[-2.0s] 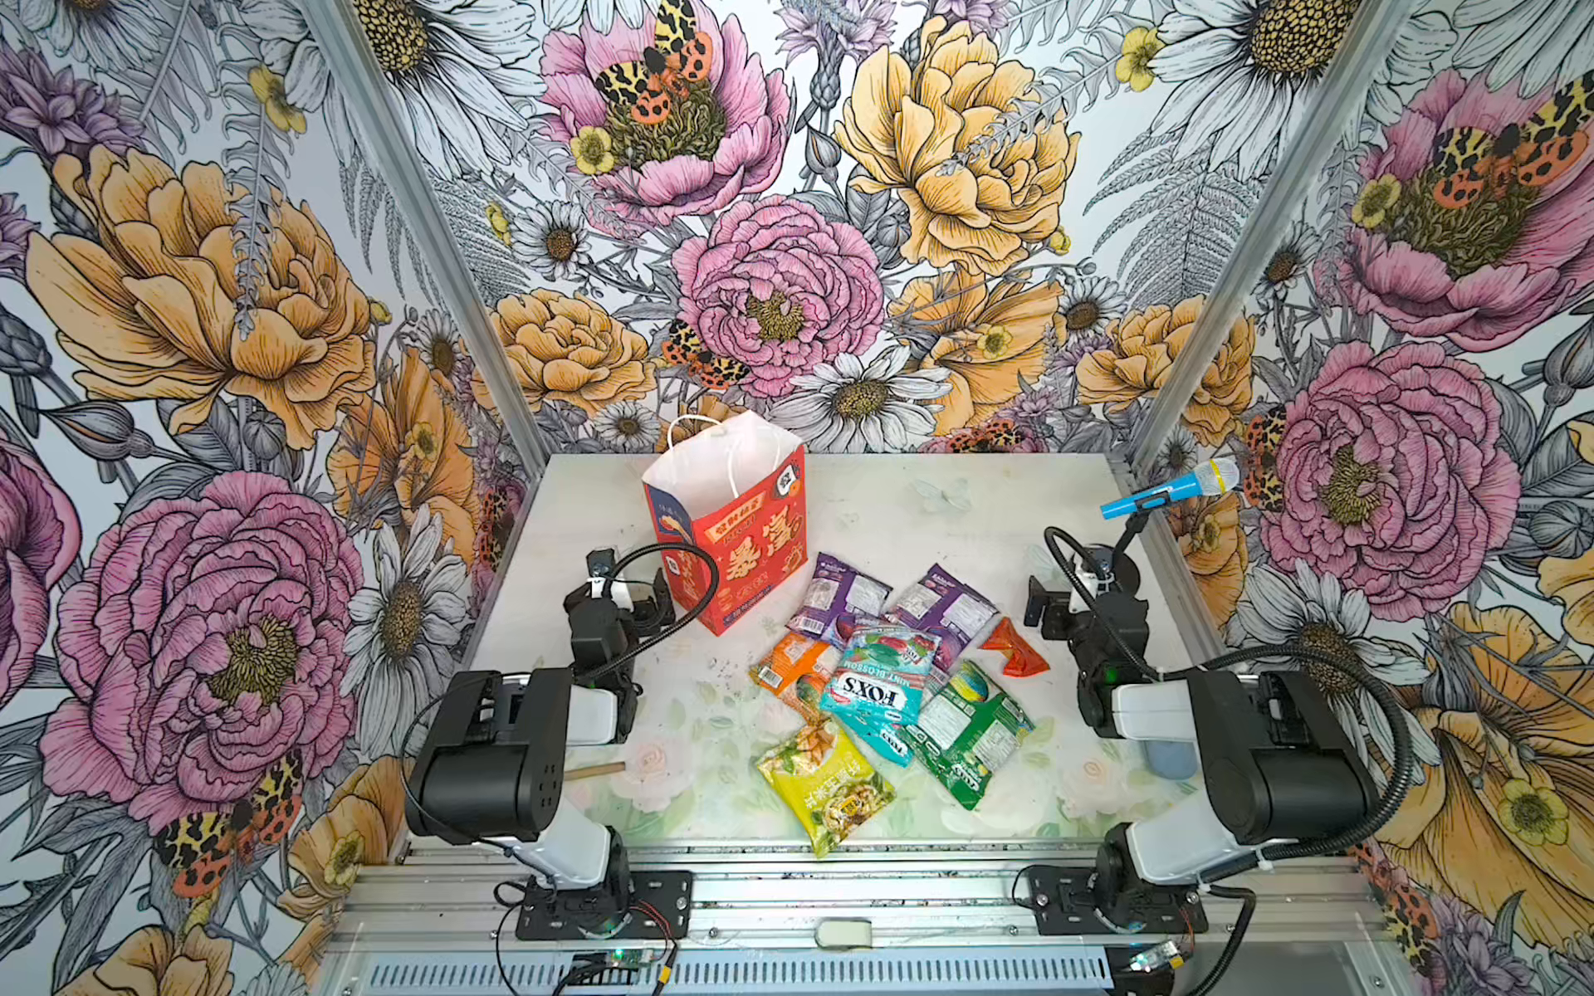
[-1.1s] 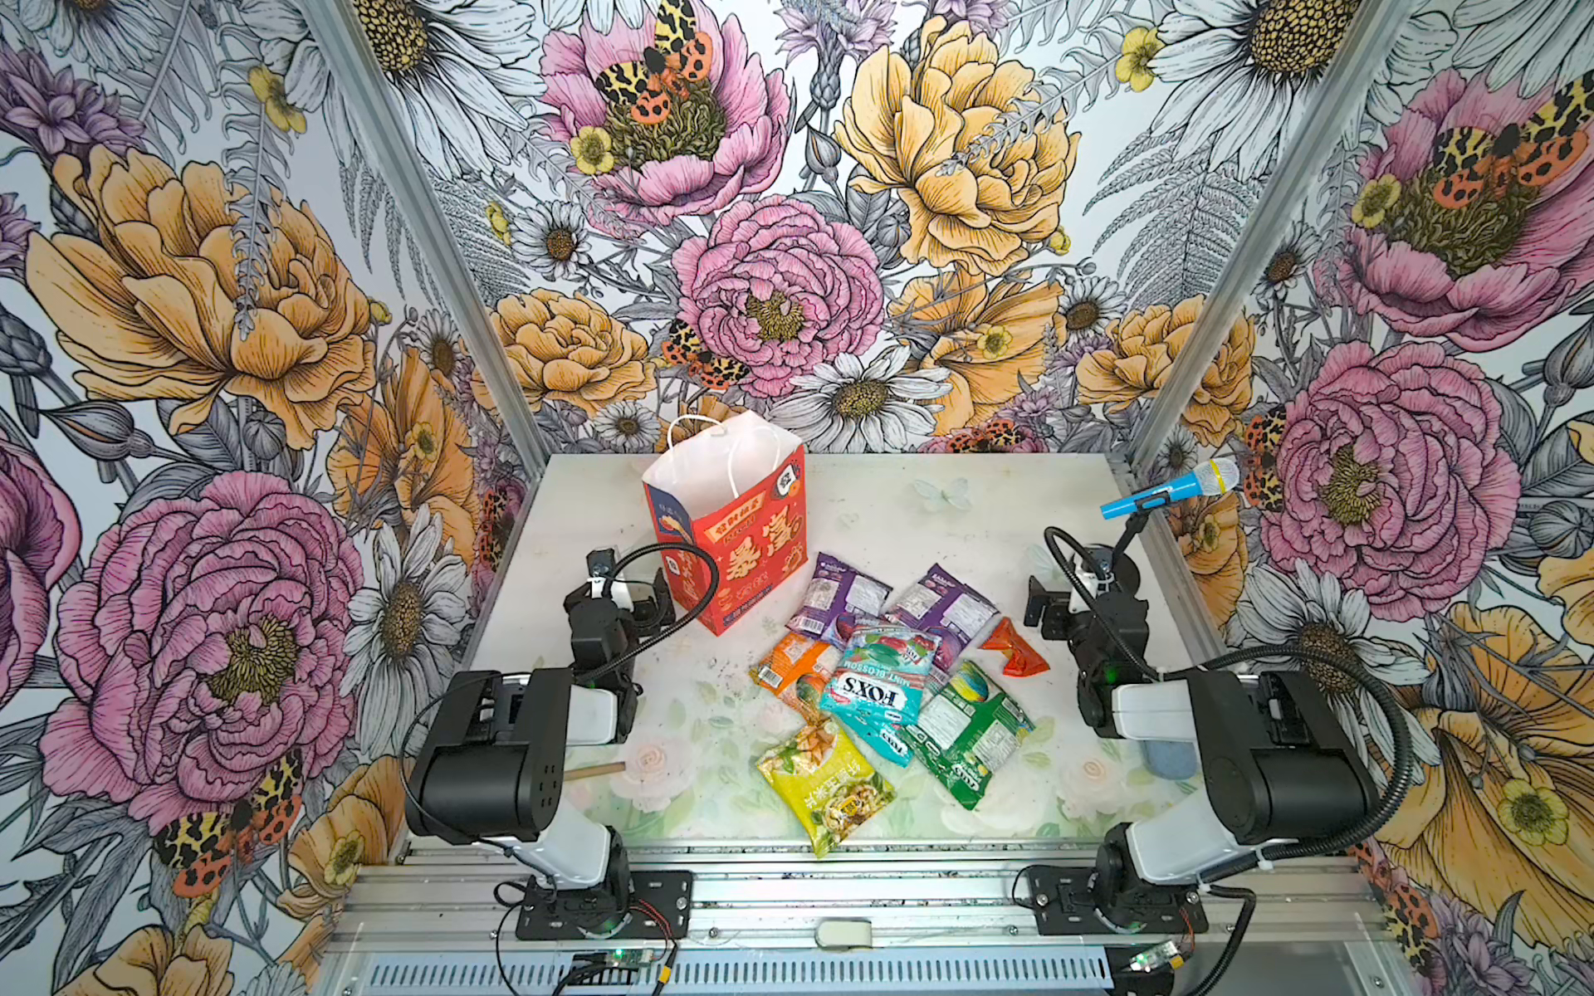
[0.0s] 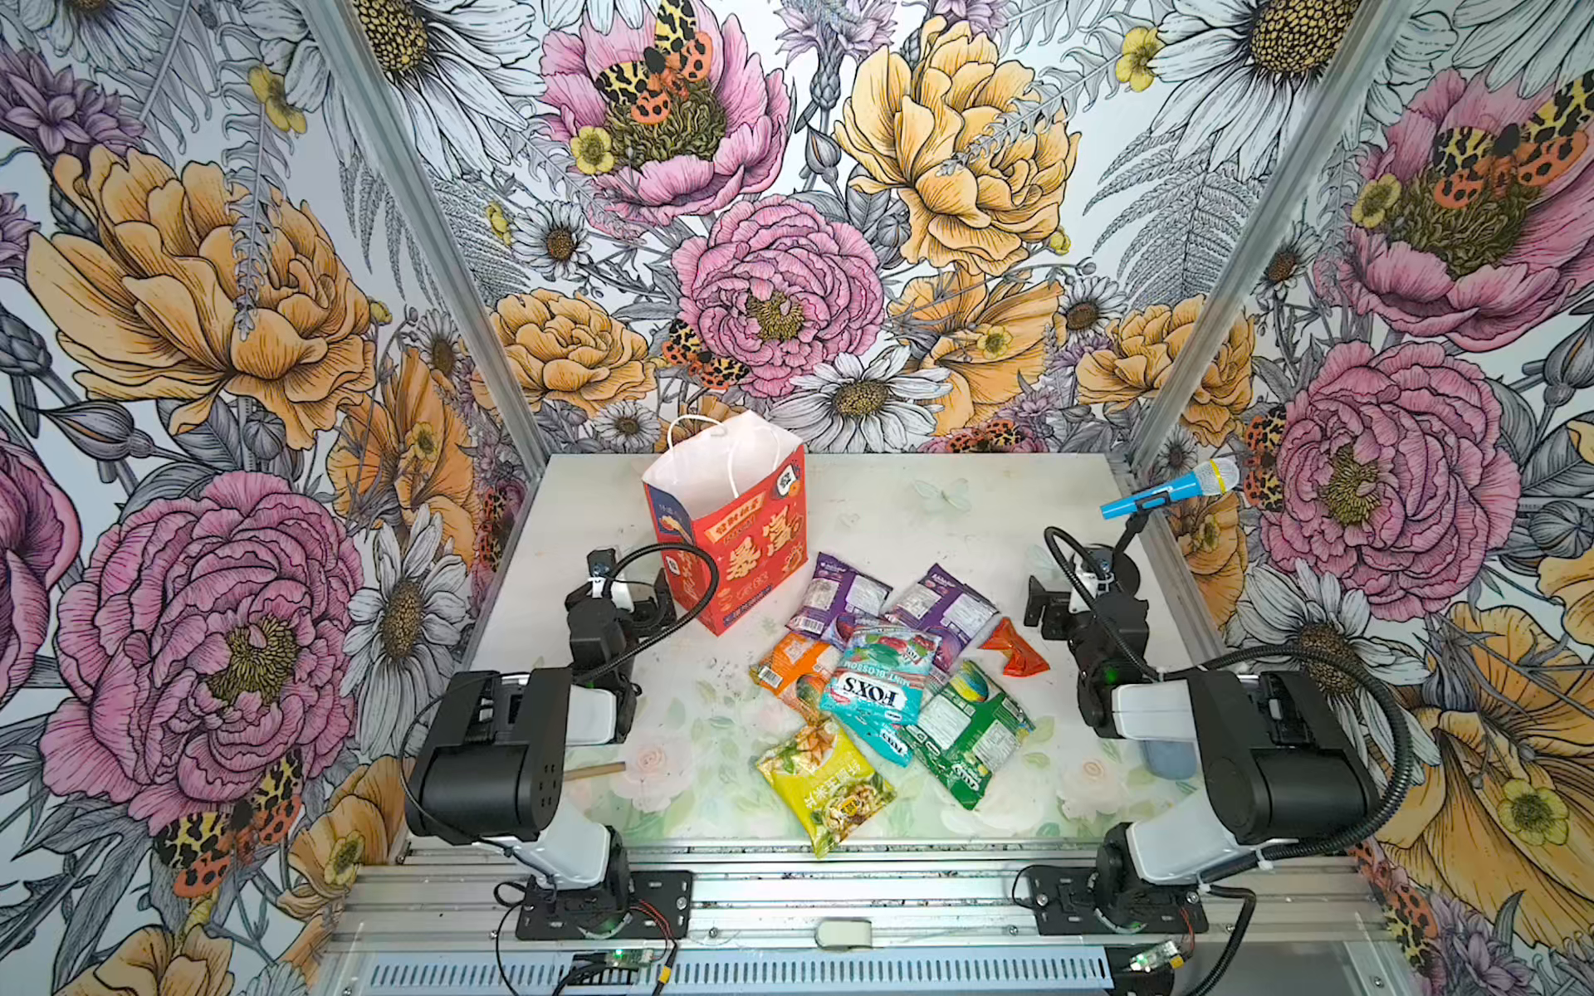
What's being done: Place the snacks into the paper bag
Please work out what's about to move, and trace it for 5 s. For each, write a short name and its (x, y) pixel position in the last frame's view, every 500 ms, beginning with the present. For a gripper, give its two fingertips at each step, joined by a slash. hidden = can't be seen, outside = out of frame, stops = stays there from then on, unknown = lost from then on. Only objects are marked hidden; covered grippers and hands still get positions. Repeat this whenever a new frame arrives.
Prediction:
red paper bag: (730, 520) (730, 520) (730, 520) (730, 520) (730, 520) (730, 520) (732, 520) (732, 520) (738, 537) (734, 552) (727, 563)
left gripper: (613, 568)/(662, 573) (615, 553)/(665, 554) (536, 515)/(588, 509) (558, 459)/(588, 459) (630, 459)/(649, 474) (662, 456)/(675, 476) (668, 468)/(673, 481) (668, 478)/(673, 488) (668, 502)/(673, 514) (668, 497)/(675, 516) (668, 481)/(679, 508)
right gripper: (1026, 620)/(1034, 578) (1030, 614)/(1035, 571) (1040, 584)/(1047, 542) (1013, 600)/(1017, 564) (998, 611)/(1000, 578) (991, 613)/(991, 583) (986, 615)/(986, 585) (984, 615)/(981, 585) stops

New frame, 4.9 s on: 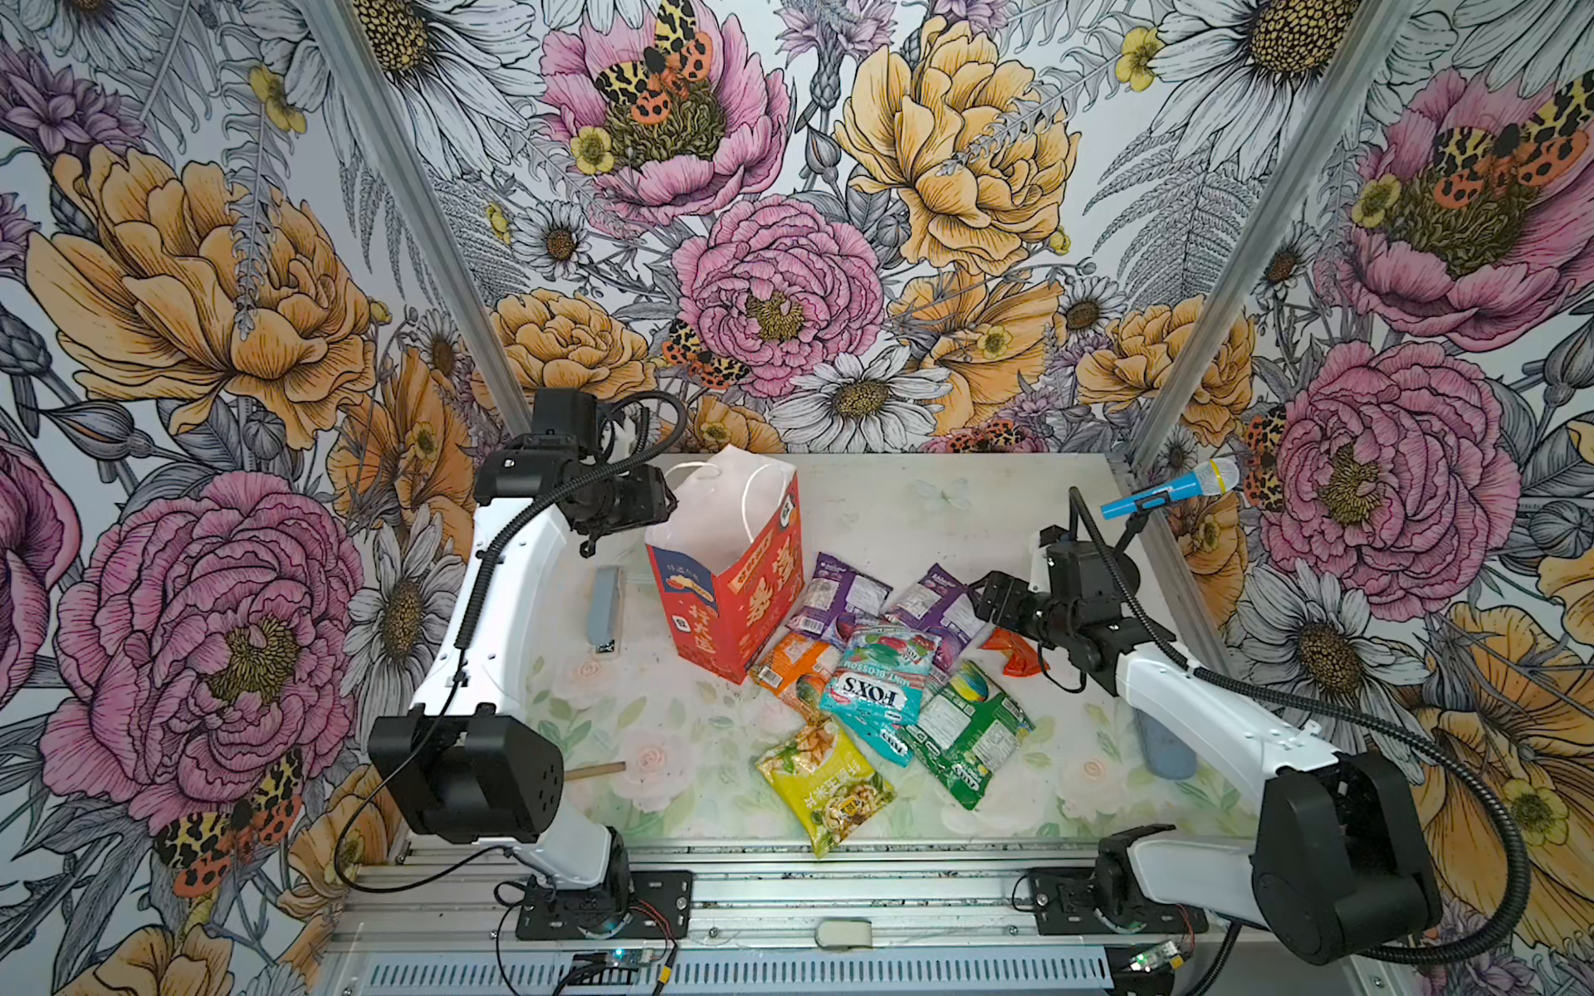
green snack packet: (966, 730) (966, 730) (964, 730) (962, 730) (959, 724) (964, 697) (964, 632) (934, 539) (861, 443) (788, 393) (755, 438)
left gripper: (668, 481)/(677, 508) (671, 484)/(682, 508) (674, 487)/(680, 506) (675, 496)/(680, 507) (679, 500)/(682, 508) stops
right gripper: (974, 613)/(971, 585) (987, 658)/(978, 631) (1003, 736)/(989, 709) (994, 752)/(979, 729) (985, 742)/(978, 730) (982, 703)/(977, 693) (974, 635)/(969, 625) (937, 544)/(932, 534) (862, 450)/(857, 440) (788, 398)/(783, 388) (755, 446)/(750, 436)

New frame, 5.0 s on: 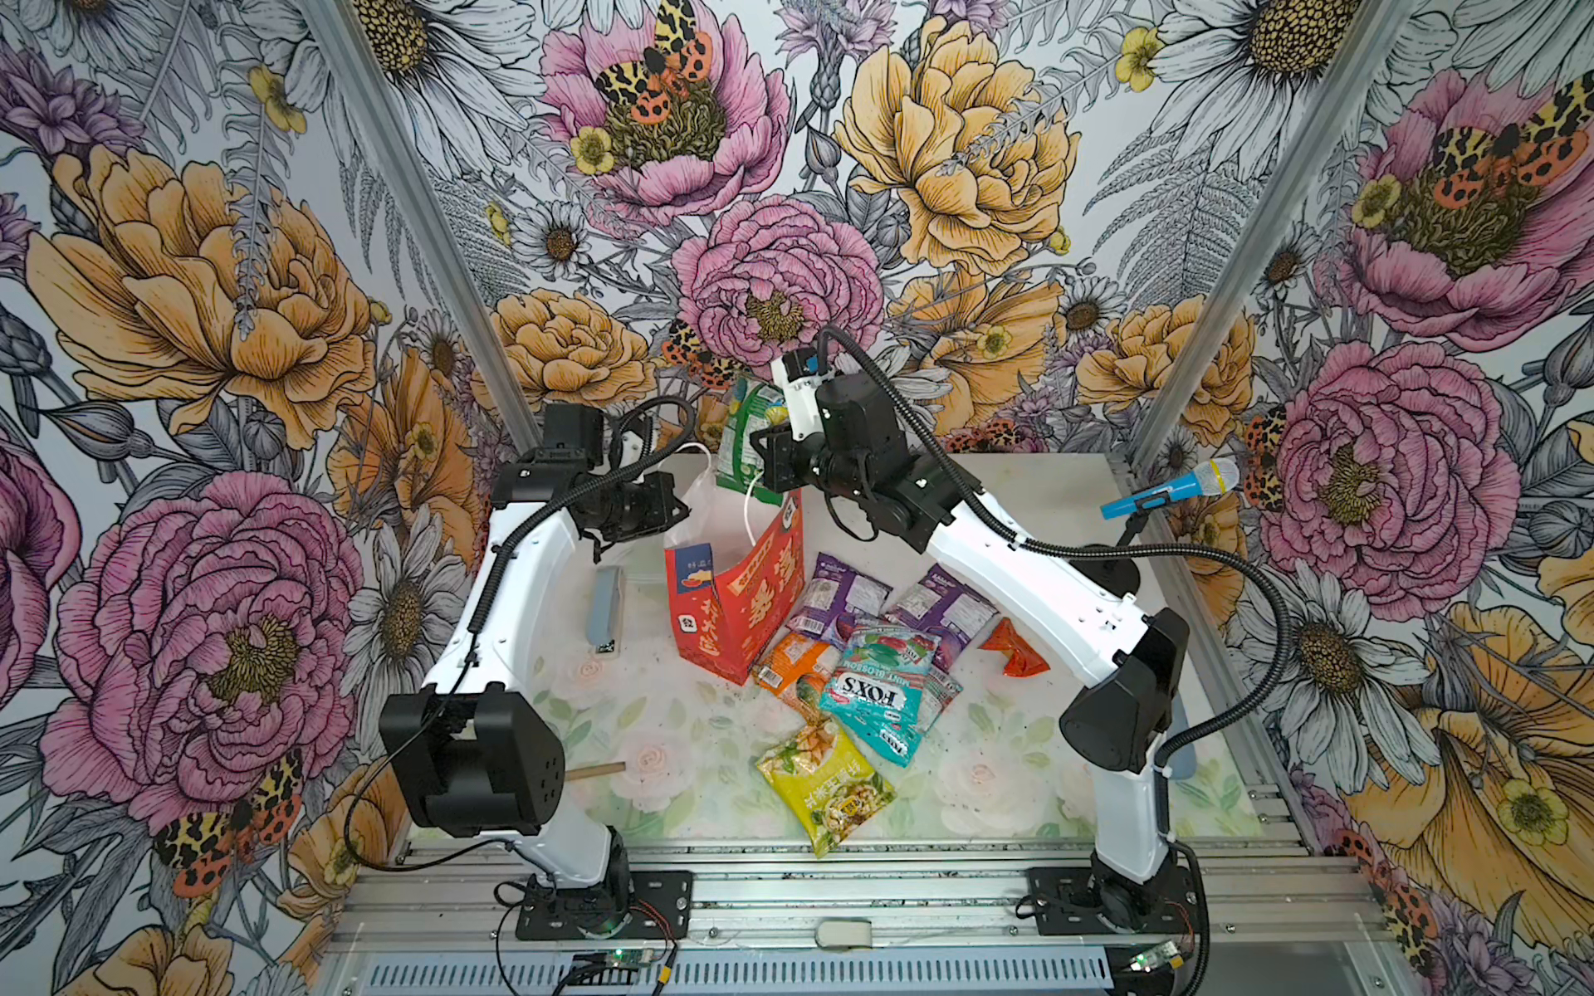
green snack packet: (755, 438) (782, 461) (732, 481) (742, 490) (745, 488) (742, 499) (745, 509) (743, 522) (742, 561) hidden hidden
right gripper: (755, 446)/(750, 436) (775, 466)/(770, 456) (722, 483)/(717, 473) (730, 491)/(725, 481) (732, 488)/(727, 478) (731, 502)/(726, 492) (736, 512)/(731, 502) (738, 527)/(733, 515) (745, 544)/(726, 512) (808, 551)/(786, 510) (857, 598)/(836, 559)

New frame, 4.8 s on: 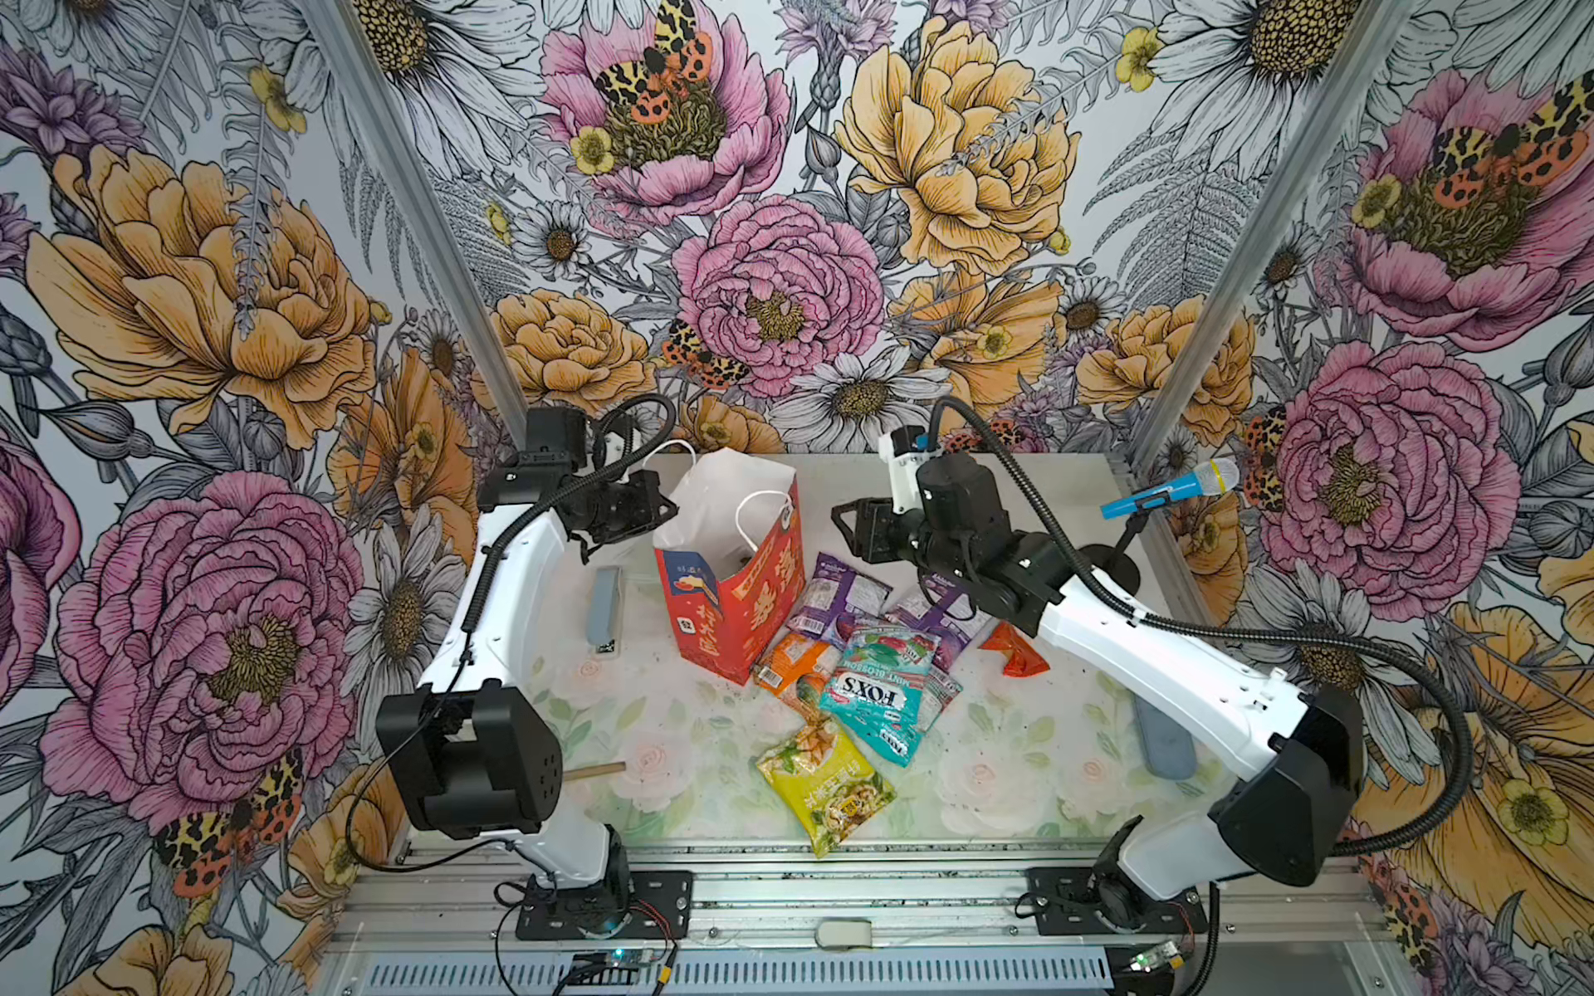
yellow snack packet: (824, 782) (824, 782) (824, 782) (824, 782) (819, 781) (814, 779) (816, 775) (828, 744) (853, 672) (865, 580) (856, 475)
right gripper: (854, 553)/(832, 510) (861, 666)/(842, 632) (866, 761)/(849, 733) (862, 783)/(845, 751) (854, 778)/(842, 756) (847, 770)/(840, 758) (851, 761)/(844, 749) (865, 729)/(857, 719) (889, 667)/(882, 657) (898, 592)/(894, 582) (877, 514)/(876, 504)

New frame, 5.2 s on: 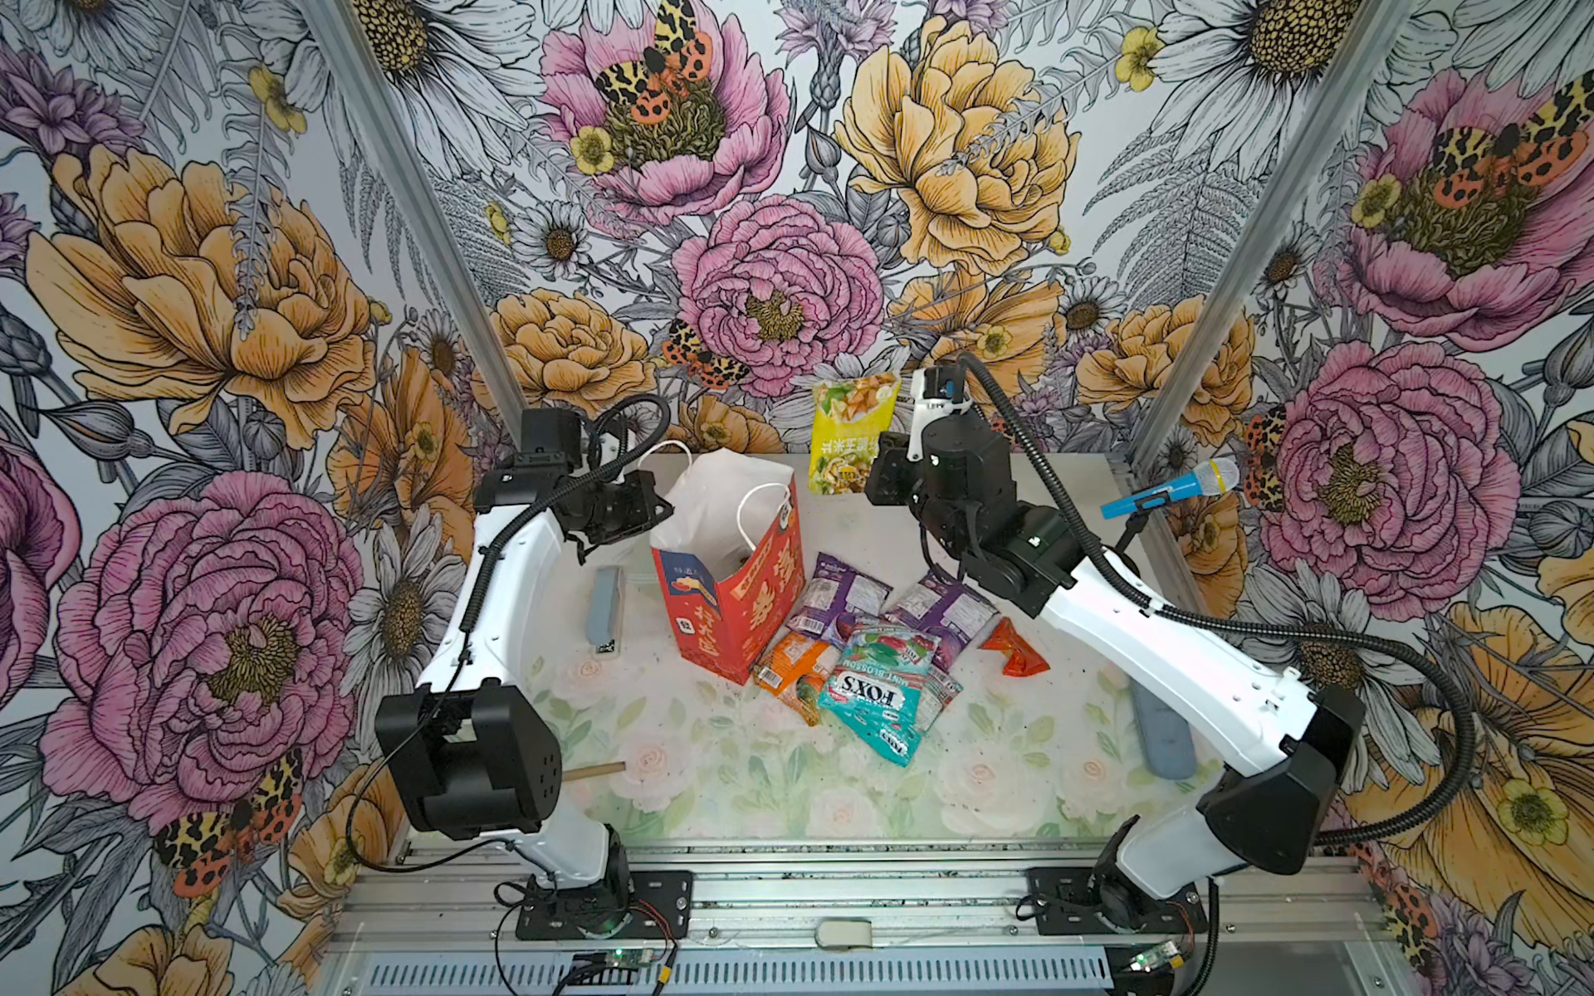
yellow snack packet: (852, 433) (802, 383) (745, 408) (720, 435) (745, 454) (744, 470) (728, 477) (720, 476) (717, 483) (731, 502) (735, 510)
right gripper: (869, 483)/(869, 473) (819, 436)/(819, 426) (770, 456)/(770, 446) (745, 480)/(745, 470) (761, 501)/(761, 491) (761, 515)/(761, 505) (750, 520)/(750, 510) (742, 515)/(742, 505) (737, 520)/(737, 510) (754, 535)/(754, 524) (762, 543)/(762, 530)

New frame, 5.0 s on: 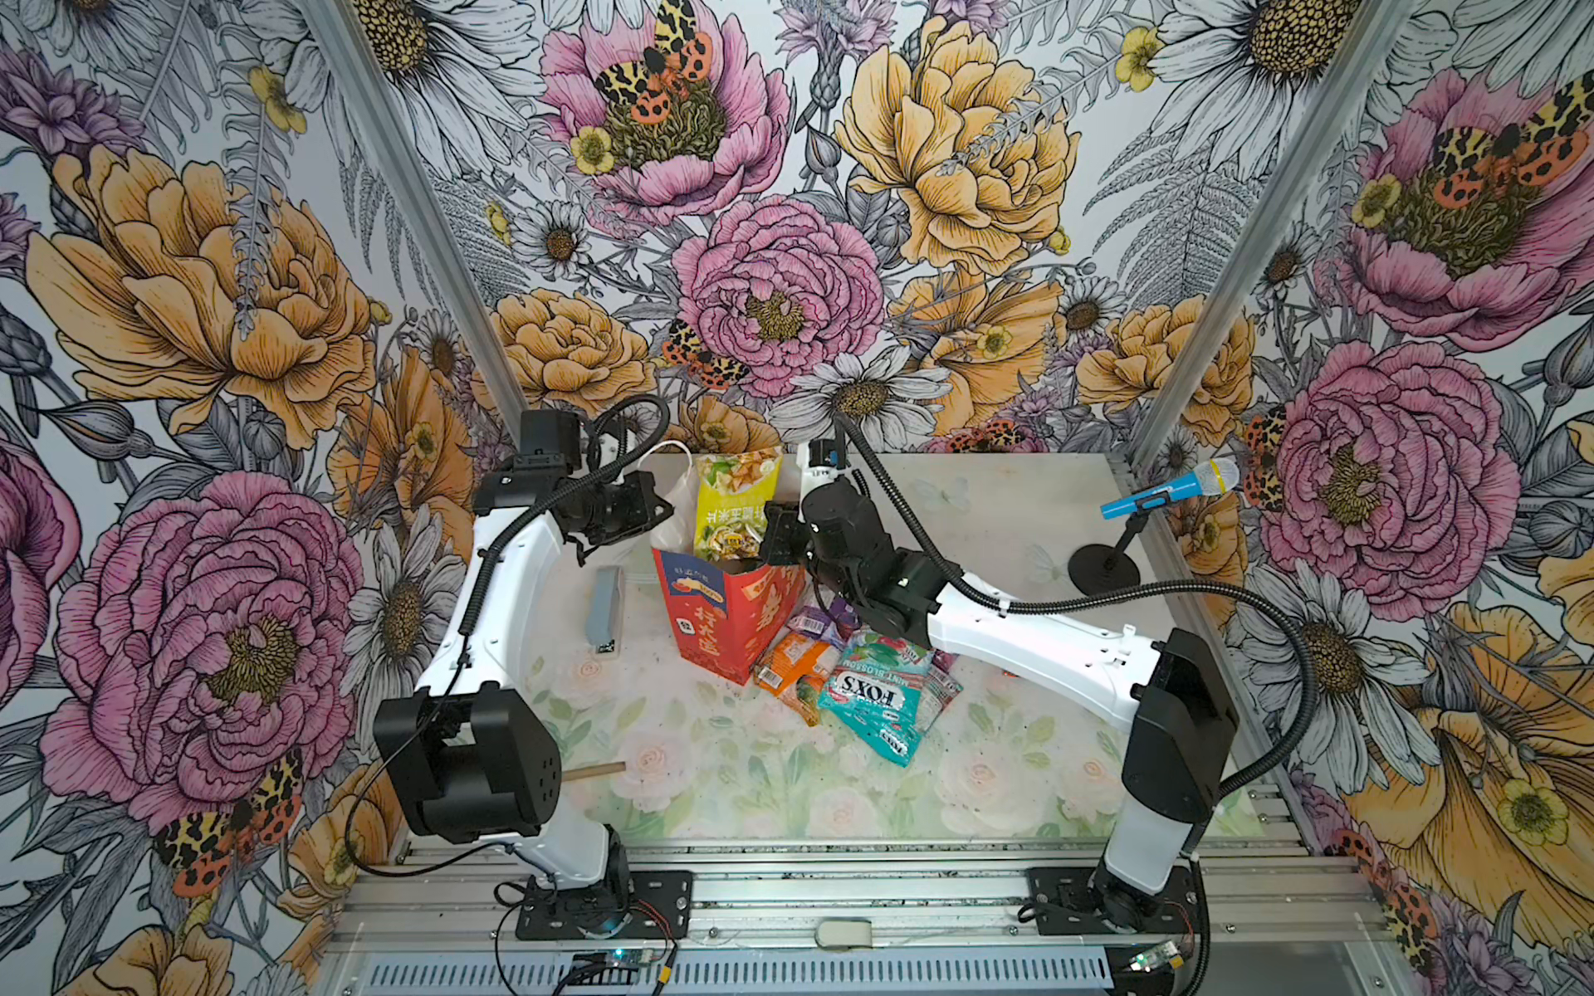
yellow snack packet: (735, 510) (730, 515) (720, 555) stops
teal Fox's candy packet: (874, 710) (874, 710) (874, 710) (874, 710) (874, 710) (874, 705) (872, 700) (859, 695) (859, 695) (854, 690) (844, 685)
right gripper: (762, 543)/(762, 530) (762, 558)/(755, 515) (775, 545)/(762, 496) (882, 585)/(874, 535) (929, 672)/(929, 630) (914, 697)/(909, 662) (909, 697)/(902, 667) (897, 687)/(887, 665) (894, 682)/(884, 665) (867, 675)/(859, 660) (857, 675)/(849, 662)

